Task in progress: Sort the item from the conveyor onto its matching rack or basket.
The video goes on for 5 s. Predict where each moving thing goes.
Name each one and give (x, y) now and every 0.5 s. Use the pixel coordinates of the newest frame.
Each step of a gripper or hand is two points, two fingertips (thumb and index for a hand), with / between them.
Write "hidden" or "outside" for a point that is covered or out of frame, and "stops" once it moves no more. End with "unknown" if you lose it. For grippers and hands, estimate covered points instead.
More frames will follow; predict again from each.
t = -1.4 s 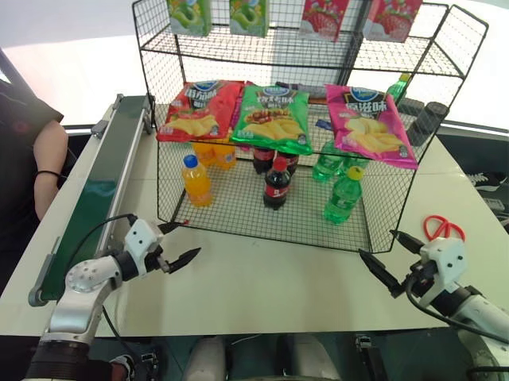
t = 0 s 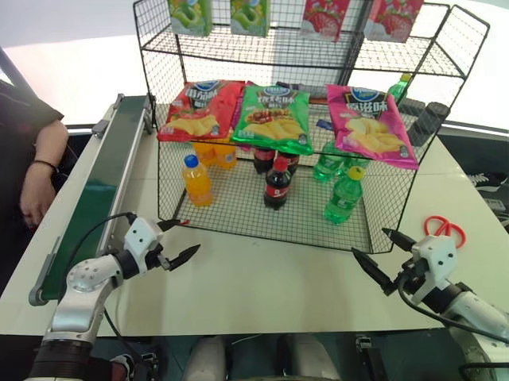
green soda bottle with yellow cap: (344, 197) (344, 197) (344, 197) (332, 199) (234, 177) (43, 59) (90, 76) (115, 90) (106, 110) (94, 133) (81, 158)
left gripper: (181, 220)/(200, 244) (182, 220)/(201, 245) (186, 218)/(205, 243) (188, 219)/(207, 243) (189, 220)/(206, 245) (176, 217)/(197, 239) (129, 207)/(157, 218) (92, 203)/(128, 206) (62, 203)/(104, 200) (63, 202)/(104, 197) (59, 203)/(100, 197)
right gripper: (351, 248)/(382, 229) (349, 246)/(380, 227) (346, 245)/(377, 226) (344, 245)/(374, 226) (342, 243)/(373, 223) (335, 241)/(364, 220) (301, 240)/(327, 214) (278, 236)/(301, 209) (253, 244)/(274, 215) (248, 245)/(268, 214) (247, 245)/(266, 213)
human hand: (26, 222)/(34, 229) (152, 207)/(165, 212) (311, 209)/(332, 208) (334, 184)/(351, 183) (217, 159)/(232, 153) (19, 8)/(38, 8) (66, 42)/(85, 40) (64, 48)/(77, 40) (21, 228)/(32, 236) (35, 218)/(44, 226) (38, 216)/(46, 224)

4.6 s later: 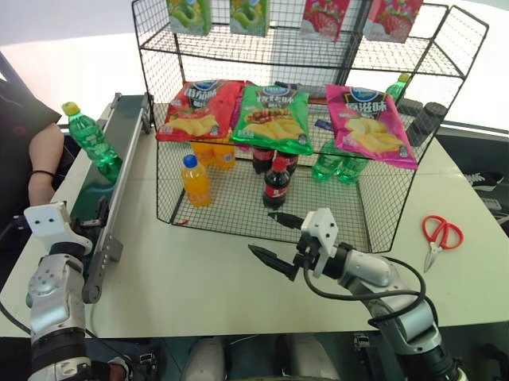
green soda bottle with yellow cap: (91, 137) (78, 163) (57, 196) (118, 202) (194, 208) (253, 216) (263, 217) (271, 217) (340, 201) (343, 197) (345, 198)
left gripper: (64, 202)/(104, 196) (58, 203)/(99, 197) (54, 204)/(91, 196) (115, 207)/(142, 208) (189, 210)/(214, 223) (245, 213)/(265, 237) (255, 212)/(276, 245) (261, 212)/(281, 249) (243, 214)/(258, 245) (246, 214)/(262, 246) (248, 215)/(263, 248)
right gripper: (247, 245)/(267, 214) (247, 245)/(266, 213) (245, 246)/(263, 214) (248, 243)/(267, 211) (253, 239)/(273, 209) (258, 237)/(279, 208) (258, 234)/(279, 210) (258, 229)/(280, 210) (325, 202)/(356, 201) (329, 195)/(361, 197) (331, 195)/(367, 198)
human hand: (38, 216)/(46, 224) (38, 216)/(46, 224) (32, 211)/(40, 221) (33, 214)/(41, 223) (34, 217)/(42, 224) (31, 221)/(39, 228) (31, 221)/(39, 228) (29, 223)/(37, 229) (37, 219)/(45, 226) stops

